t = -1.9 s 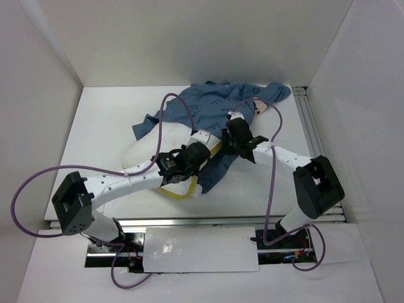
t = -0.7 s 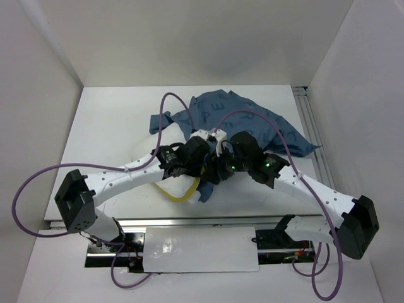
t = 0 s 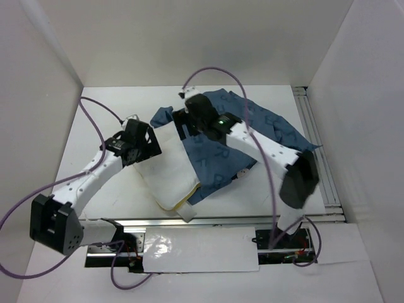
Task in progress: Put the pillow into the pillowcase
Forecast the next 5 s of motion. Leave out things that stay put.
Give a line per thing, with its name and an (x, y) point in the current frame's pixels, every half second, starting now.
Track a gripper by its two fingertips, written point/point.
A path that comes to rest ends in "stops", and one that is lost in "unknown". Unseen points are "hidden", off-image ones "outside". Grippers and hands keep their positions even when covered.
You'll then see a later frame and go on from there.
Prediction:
white pillow with yellow edge: (176, 161) (176, 161) (178, 161) (176, 148) (178, 152) (183, 159) (185, 164) (184, 164) (183, 161) (185, 158) (187, 150)
blue cartoon-print pillowcase: (231, 138) (231, 138) (234, 138) (223, 128) (220, 131) (226, 131) (229, 132) (222, 134) (216, 133) (209, 129) (211, 122)
robot's left gripper: (138, 159)/(158, 152) (148, 154)/(157, 151) (159, 148)/(159, 148) (156, 130)/(156, 130) (163, 133)/(163, 133) (172, 139)/(172, 139) (159, 152)/(173, 152) (166, 174)/(184, 180) (178, 187)/(195, 199) (195, 186)/(195, 186) (198, 173)/(198, 173)
robot's right gripper: (180, 131)/(199, 122) (173, 121)/(184, 113) (183, 111)/(183, 111) (155, 108)/(155, 108) (146, 122)/(146, 122) (149, 126)/(149, 126) (149, 142)/(162, 137) (188, 134)/(207, 131) (225, 149)/(243, 153) (222, 137)/(240, 139) (219, 167)/(238, 163)

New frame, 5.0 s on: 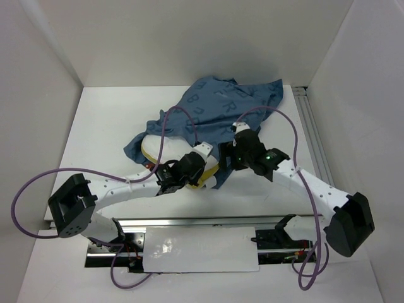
white pillow with yellow edge: (187, 150) (188, 149) (190, 140) (187, 139) (180, 145) (177, 146) (177, 146) (178, 146) (180, 144) (184, 148) (189, 158)
blue cartoon-print pillowcase: (211, 122) (211, 122) (209, 126) (205, 135) (202, 141) (201, 143) (201, 143) (201, 142) (202, 141) (208, 147) (218, 160)
robot's left gripper: (198, 173)/(198, 173) (199, 172)/(199, 172) (204, 149)/(204, 149) (199, 145)/(199, 145) (160, 176)/(177, 173) (133, 163)/(138, 158) (140, 152)/(141, 151) (140, 137)/(141, 136) (143, 135)/(144, 135) (158, 120)/(160, 119) (159, 121)/(163, 119)
robot's right gripper: (219, 164)/(239, 161) (231, 163)/(233, 163) (214, 162)/(214, 162) (206, 170)/(206, 170) (201, 171)/(216, 162) (155, 134)/(168, 123) (159, 133)/(159, 133) (155, 136)/(159, 132) (166, 137)/(166, 136) (157, 133)/(157, 133) (163, 133)/(178, 123)

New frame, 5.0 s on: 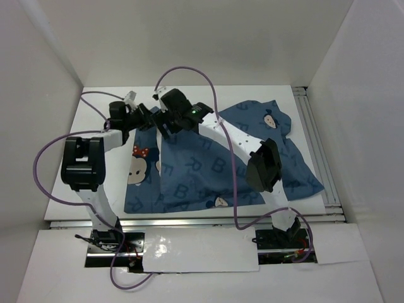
white pillow with yellow edge: (189, 158) hidden hidden (208, 151) (210, 154) (217, 144) (222, 140) (218, 147) (203, 153) (193, 155) (193, 157)
blue cartoon-print pillowcase: (218, 160) (218, 160) (220, 160) (228, 158) (232, 161) (235, 154) (238, 150) (233, 150) (219, 150) (213, 153) (213, 157)
robot's left gripper: (159, 121)/(163, 119) (126, 126)/(135, 121) (126, 147)/(135, 141) (156, 148)/(164, 146) (180, 153)/(193, 154) (189, 149)/(206, 149) (204, 140)/(204, 140) (169, 136)/(169, 136) (146, 131)/(146, 131) (139, 135)/(144, 133) (151, 150)/(169, 147)
robot's right gripper: (163, 133)/(178, 123) (155, 142)/(174, 133) (174, 143)/(174, 143) (190, 139)/(191, 138) (194, 139)/(195, 138) (201, 126)/(202, 125) (209, 122)/(210, 122) (212, 135)/(212, 135) (193, 145)/(194, 145) (179, 152)/(179, 152) (178, 154)/(179, 154)

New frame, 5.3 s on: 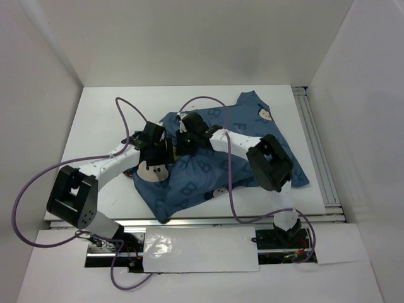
white pillow with yellow edge: (193, 157) (193, 157) (211, 165) (210, 169) hidden hidden hidden hidden hidden hidden hidden
blue cartoon-print pillowcase: (213, 157) (215, 157) (226, 171) (224, 173) (224, 168) (223, 166) (224, 166) (222, 158) (215, 134) (217, 133) (218, 133)
robot's left gripper: (160, 164)/(174, 162) (169, 163)/(169, 163) (143, 131)/(143, 131) (152, 129)/(152, 129) (160, 129)/(162, 129) (145, 150)/(165, 145) (152, 159)/(169, 157) (167, 163)/(167, 163) (157, 156)/(175, 152) (124, 170)/(140, 157) (129, 162)/(138, 154)
robot's right gripper: (178, 154)/(179, 154) (181, 154)/(181, 154) (193, 149)/(194, 149) (193, 155)/(193, 155) (189, 135)/(190, 135) (183, 134)/(201, 131) (198, 126)/(217, 124) (221, 141)/(240, 142) (223, 111)/(241, 113) (265, 114)/(283, 125) (266, 135)/(282, 147)

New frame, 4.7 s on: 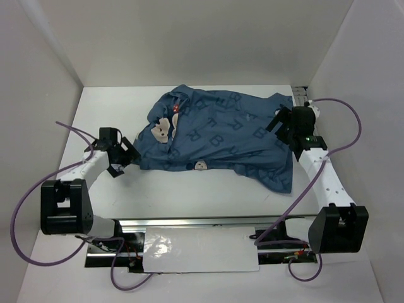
blue cartoon-print pillowcase: (218, 133) (218, 133) (209, 130) (198, 126) (195, 124) (195, 124) (195, 124) (195, 112) (241, 91) (229, 104) (196, 104)
robot's left gripper: (124, 172)/(139, 159) (137, 154)/(137, 154) (115, 165)/(115, 165) (113, 167)/(113, 167) (114, 166)/(114, 166) (114, 166)/(114, 166) (115, 167)/(115, 167) (109, 143)/(109, 143) (103, 129)/(103, 129) (106, 139)/(106, 139) (72, 124)/(72, 124)
robot's right gripper: (270, 126)/(287, 139) (265, 136)/(281, 148) (245, 138)/(263, 145) (248, 124)/(266, 133) (268, 153)/(284, 165) (251, 158)/(269, 165) (255, 158)/(255, 158) (271, 66)/(271, 66) outside outside (231, 36)/(231, 36)

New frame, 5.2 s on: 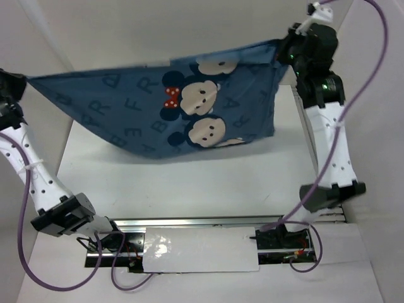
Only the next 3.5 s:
blue cartoon-print pillowcase: (177, 103) (225, 85) (214, 125) (205, 138) (202, 147) stops
robot's left gripper: (22, 76)/(22, 76) (15, 73)/(15, 73) outside (73, 99)/(73, 99) (107, 96)/(107, 96) (108, 101)/(121, 90) (99, 91)/(115, 79) (128, 148)/(148, 139)
robot's right gripper: (280, 41)/(280, 41) (371, 14)/(371, 14) outside (271, 90)/(271, 90) (276, 97)/(276, 97) (278, 83)/(292, 93) (283, 77)/(301, 87) (271, 120)/(291, 129)

